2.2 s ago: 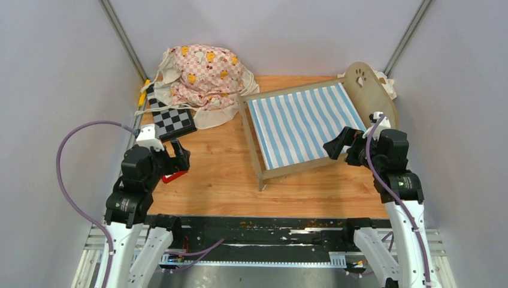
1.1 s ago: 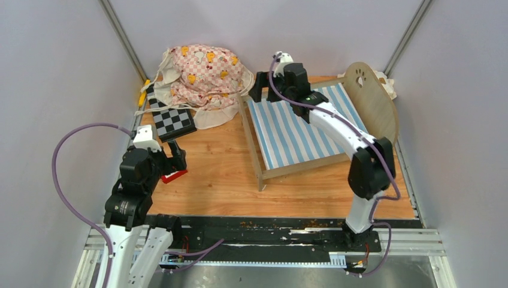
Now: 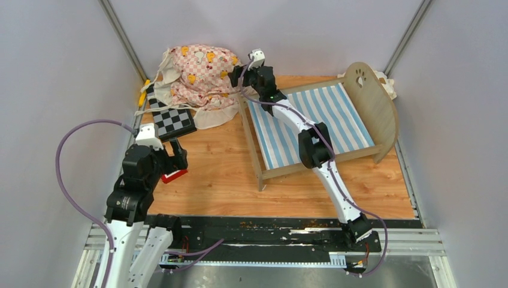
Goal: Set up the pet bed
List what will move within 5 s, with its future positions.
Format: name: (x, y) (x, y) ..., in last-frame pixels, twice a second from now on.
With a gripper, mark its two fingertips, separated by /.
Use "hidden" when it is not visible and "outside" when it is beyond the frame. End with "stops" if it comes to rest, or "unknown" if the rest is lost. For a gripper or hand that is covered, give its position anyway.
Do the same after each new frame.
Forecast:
pink checked duck-print cushion with white ruffle: (206, 83) (206, 83) (206, 83) (206, 83) (206, 85) (205, 85) (213, 75) (229, 85) (258, 121) (293, 149) (296, 150)
robot's left gripper: (161, 154)/(185, 151) (171, 121)/(193, 114) (192, 87)/(210, 79) (199, 76)/(216, 68) (201, 78)/(216, 69) (214, 78)/(214, 78) (208, 39)/(208, 39) (212, 40)/(212, 40) (278, 74)/(278, 74) (275, 93)/(295, 104) (242, 114)/(263, 120)
robot's right gripper: (231, 73)/(249, 68) (257, 51)/(281, 44) (282, 116)/(305, 108) (289, 134)/(312, 127) (290, 140)/(312, 133) (293, 143)/(315, 137) (307, 149)/(328, 143) (325, 153)/(349, 145) (339, 158)/(364, 151) (344, 155)/(372, 152) (333, 153)/(360, 153)

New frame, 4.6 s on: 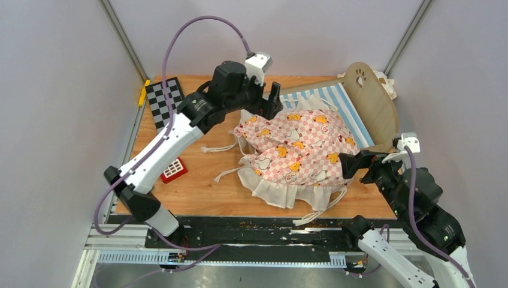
pink checked duck-print cushion with white ruffle: (296, 150) (296, 150) (296, 150) (296, 151) (297, 151) (297, 148) (299, 150) (304, 167) (302, 180) stops
robot's left gripper: (260, 95)/(281, 106) (249, 117)/(269, 122) (261, 122)/(281, 129) (266, 129)/(285, 135) (275, 132)/(277, 133) (271, 112)/(271, 112) (259, 111)/(259, 111) (263, 130)/(263, 130) (250, 154)/(266, 167) (237, 130)/(259, 140) (238, 137)/(260, 141)
robot's right gripper: (340, 153)/(368, 152) (331, 151)/(359, 152) (338, 136)/(364, 144) (330, 139)/(351, 148) (332, 141)/(339, 144) (341, 125)/(342, 125) (349, 117)/(350, 116) (356, 133)/(359, 133) (353, 147)/(376, 157) (333, 133)/(357, 140) (325, 126)/(346, 133)

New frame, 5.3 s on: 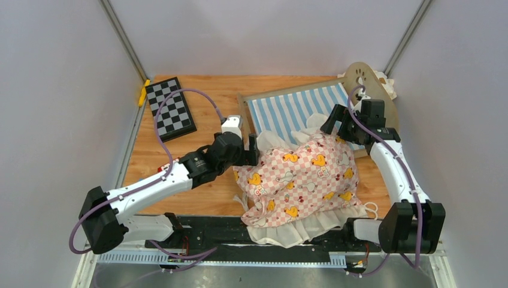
pink checked duck-print cushion with white ruffle: (301, 184) (301, 184) (301, 184) (313, 164) (325, 151) (323, 141) (320, 130) (316, 121) (315, 122) (312, 125) (309, 130)
robot's left gripper: (237, 151)/(259, 152) (242, 159)/(262, 157) (252, 155)/(257, 154) (266, 137)/(266, 137) (273, 120)/(273, 120) (270, 100)/(270, 100) (268, 80)/(268, 80) (266, 70)/(266, 70) (263, 68)/(263, 68) (261, 71)/(261, 71) (243, 68)/(265, 72)
robot's right gripper: (322, 128)/(343, 136) (320, 131)/(340, 139) (326, 134)/(329, 135) (353, 111)/(354, 111) (382, 104)/(383, 105) (382, 93)/(383, 93) (377, 71)/(378, 71) (364, 58)/(365, 59) (352, 57)/(353, 57) (344, 60)/(345, 60) (341, 52)/(361, 54)

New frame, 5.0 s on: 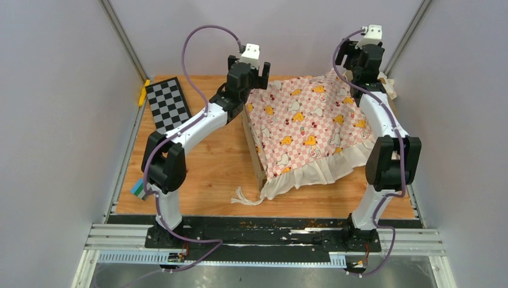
pink checked duck-print cushion with white ruffle: (309, 130) (309, 130) (309, 130) (305, 130) (294, 129) (282, 129) (273, 128) (268, 128) stops
wooden pet bed with blue striped base: (319, 125) (319, 125) (319, 125) (314, 125) (301, 125) (287, 125) (277, 124) (272, 123) stops
robot's left gripper: (242, 68)/(264, 72) (225, 88)/(248, 90) (245, 144)/(263, 146) (242, 146)/(257, 146) (238, 135)/(241, 135) (216, 137)/(218, 137) (205, 136)/(207, 136) (184, 129)/(202, 125) (250, 125)/(268, 135) (296, 141)/(306, 162) (294, 150)/(301, 171)
robot's right gripper: (342, 51)/(363, 53) (362, 59)/(387, 64) (350, 110)/(371, 116) (353, 115)/(375, 122) (356, 109)/(380, 115) (345, 114)/(367, 118) (339, 114)/(345, 115) (340, 113)/(358, 117) (347, 128)/(366, 135) (349, 151)/(367, 160) (346, 162)/(363, 172)

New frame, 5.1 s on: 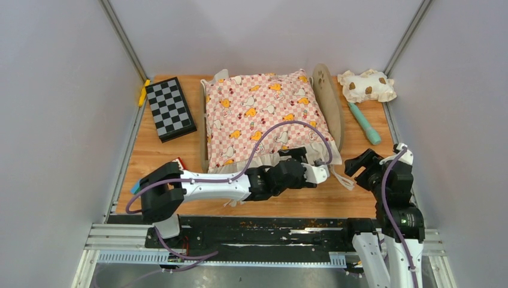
pink checked duck-print cushion with white ruffle: (268, 128) (268, 128) (268, 128) (266, 128) (263, 127) (262, 127) (262, 127) (259, 126) stops
robot's left gripper: (296, 151)/(303, 171) (289, 151)/(292, 160) (285, 153)/(285, 153) (274, 143)/(274, 143) (267, 142)/(267, 142) stops
robot's right gripper: (347, 161)/(363, 171) (341, 163)/(355, 173) (337, 165)/(348, 176) (335, 165)/(345, 174) (328, 165)/(336, 173) (319, 163)/(328, 167) (316, 161)/(326, 164) (315, 157)/(323, 159) (320, 153)/(320, 153) (322, 141)/(322, 141) (307, 156)/(307, 156)

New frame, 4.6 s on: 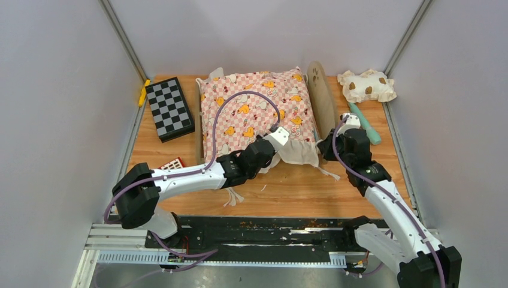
robot's left gripper: (265, 144)/(266, 145) (265, 145)/(266, 145) (266, 146)/(266, 146) (259, 142)/(259, 142) (257, 142)/(257, 142) stops
robot's right gripper: (318, 145)/(319, 145) (303, 155)/(303, 155) (287, 148)/(288, 148) (287, 147)/(294, 147) (300, 150)/(311, 148) (304, 153)/(314, 151) (305, 147)/(310, 145) (304, 148)/(311, 146) (304, 152)/(312, 152) (305, 154)/(309, 153) (312, 145)/(313, 145)

